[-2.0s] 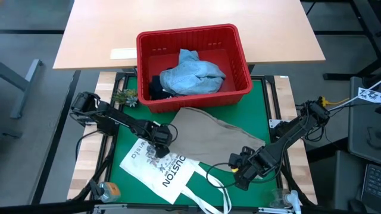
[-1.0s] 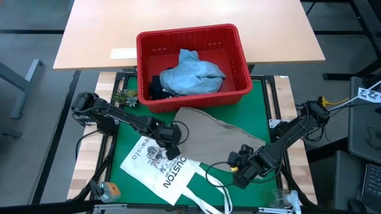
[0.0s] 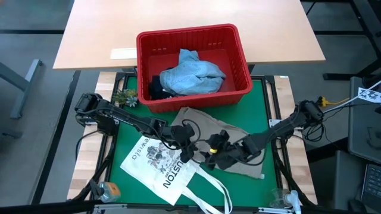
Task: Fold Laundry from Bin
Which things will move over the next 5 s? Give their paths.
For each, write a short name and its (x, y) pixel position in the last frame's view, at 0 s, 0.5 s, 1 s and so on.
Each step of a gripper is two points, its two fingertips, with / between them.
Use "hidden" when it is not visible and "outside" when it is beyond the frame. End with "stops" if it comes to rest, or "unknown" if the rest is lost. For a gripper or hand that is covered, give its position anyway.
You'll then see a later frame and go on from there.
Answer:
grey-beige garment: (216, 144) (216, 144) (216, 144) (216, 144) (216, 144) (217, 144) (218, 144) (219, 144) (225, 148) (230, 151) (233, 154)
robot's left gripper: (197, 149)/(197, 149) (197, 149)/(197, 150) (197, 150)/(197, 152) (183, 149)/(183, 153) (167, 138)/(169, 142) (167, 134)/(169, 137) (171, 136)/(171, 136) (178, 144)/(178, 144) (196, 147)/(196, 147) (209, 149)/(209, 149) (223, 156)/(223, 156)
robot's right gripper: (199, 152)/(206, 142) (195, 154)/(200, 143) (198, 148)/(198, 147) (198, 148)/(198, 147) (198, 148)/(198, 147) (198, 148)/(198, 147) (198, 148)/(198, 147) (198, 146)/(198, 146) (205, 149)/(205, 148) (213, 148)/(213, 148) (222, 153)/(222, 153)

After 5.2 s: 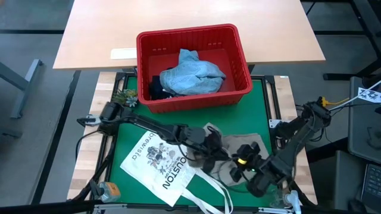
robot's left gripper: (231, 160)/(231, 160) (247, 166)/(247, 166) (257, 164)/(257, 164) (256, 171)/(256, 171) (256, 172)/(256, 173) (257, 171)/(256, 174) (258, 166)/(257, 169) (252, 151)/(251, 154) (236, 147)/(236, 150) (232, 154)/(231, 157) (231, 155)/(230, 158)
robot's right gripper: (230, 156)/(230, 156) (250, 165)/(250, 164) (262, 165)/(262, 164) (265, 163)/(265, 163) (266, 166)/(272, 161) (270, 170)/(276, 164) (262, 173)/(267, 166) (259, 175)/(264, 167) (254, 172)/(256, 163) (250, 167)/(251, 158) (251, 162)/(251, 161)

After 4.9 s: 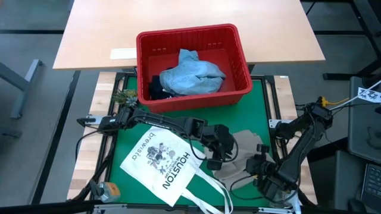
grey-beige garment: (239, 159) (239, 159) (240, 159) (240, 159) (240, 159) (240, 159) (241, 161) (243, 166) (242, 166) (245, 166) (248, 166)
robot's left gripper: (231, 155)/(231, 158) (224, 160)/(223, 163) (232, 176)/(231, 179) (223, 168)/(222, 176) (220, 166)/(219, 175) (212, 157)/(211, 165) (213, 151)/(213, 151) (214, 149)/(214, 149) (224, 152)/(224, 152) (237, 141)/(237, 141) (241, 133)/(241, 133)
robot's right gripper: (250, 163)/(250, 159) (249, 166)/(249, 166) (249, 167)/(249, 167) (249, 168)/(249, 167) (249, 168)/(249, 168) (249, 169)/(249, 169) (244, 174)/(244, 174) (244, 200)/(244, 200) (257, 185)/(257, 185) (274, 176)/(274, 176) (279, 164)/(279, 164)

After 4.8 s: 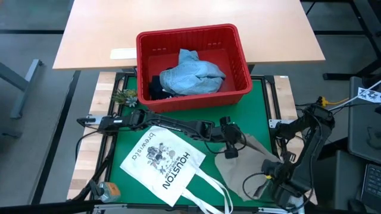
grey-beige garment: (247, 166) (248, 166) (248, 165) (248, 165) (248, 164) (248, 163) (244, 161) (238, 157) (235, 154) stops
robot's left gripper: (241, 137)/(241, 137) (241, 128)/(241, 129) (240, 121)/(241, 125) (236, 135)/(236, 139) (229, 156)/(228, 161) (232, 162)/(231, 166) (224, 158)/(223, 162) (207, 148)/(207, 152) (207, 144)/(206, 149) (210, 138)/(209, 143) (212, 138)/(211, 142)
robot's right gripper: (278, 170)/(278, 170) (279, 162)/(279, 162) (282, 160)/(282, 159) (282, 162)/(284, 158) (284, 164)/(286, 159) (272, 162)/(275, 157) (254, 159)/(257, 155) (243, 155)/(245, 150) (247, 148)/(249, 143) (238, 138)/(240, 132) (231, 134)/(233, 129)

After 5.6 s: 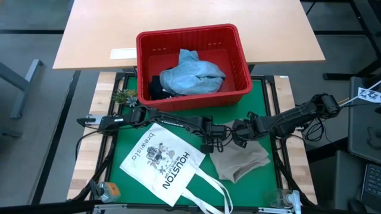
robot's left gripper: (211, 133)/(211, 137) (207, 126)/(207, 130) (216, 139)/(217, 143) (227, 161)/(227, 166) (221, 173)/(221, 177) (227, 163)/(227, 168) (221, 160)/(221, 165) (219, 159)/(219, 164) (227, 144)/(228, 148) (223, 131)/(224, 135) (223, 130)/(224, 134)
robot's right gripper: (240, 131)/(242, 126) (246, 128)/(248, 123) (244, 140)/(246, 136) (250, 156)/(251, 151) (260, 165)/(261, 160) (257, 160)/(258, 154) (255, 160)/(256, 155) (260, 161)/(261, 156) (250, 146)/(252, 141) (254, 143)/(256, 138) (257, 146)/(258, 141)

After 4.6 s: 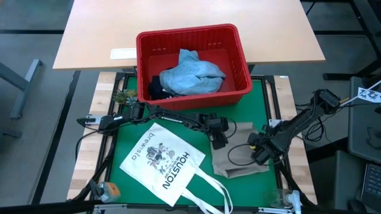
robot's left gripper: (222, 131)/(223, 135) (225, 129)/(226, 133) (219, 126)/(220, 131) (216, 129)/(217, 134) (213, 118)/(214, 122) (222, 129)/(222, 133) (228, 152)/(228, 157) (223, 162)/(223, 167) (218, 166)/(217, 170) (225, 165)/(224, 169) (223, 139)/(223, 144)
robot's right gripper: (255, 145)/(257, 140) (257, 145)/(259, 140) (248, 132)/(250, 127) (245, 127)/(247, 122) (248, 124)/(250, 120) (245, 127)/(247, 123) (243, 152)/(244, 147) (246, 166)/(247, 161) (245, 168)/(246, 163) (248, 171)/(248, 166) (243, 157)/(244, 151)

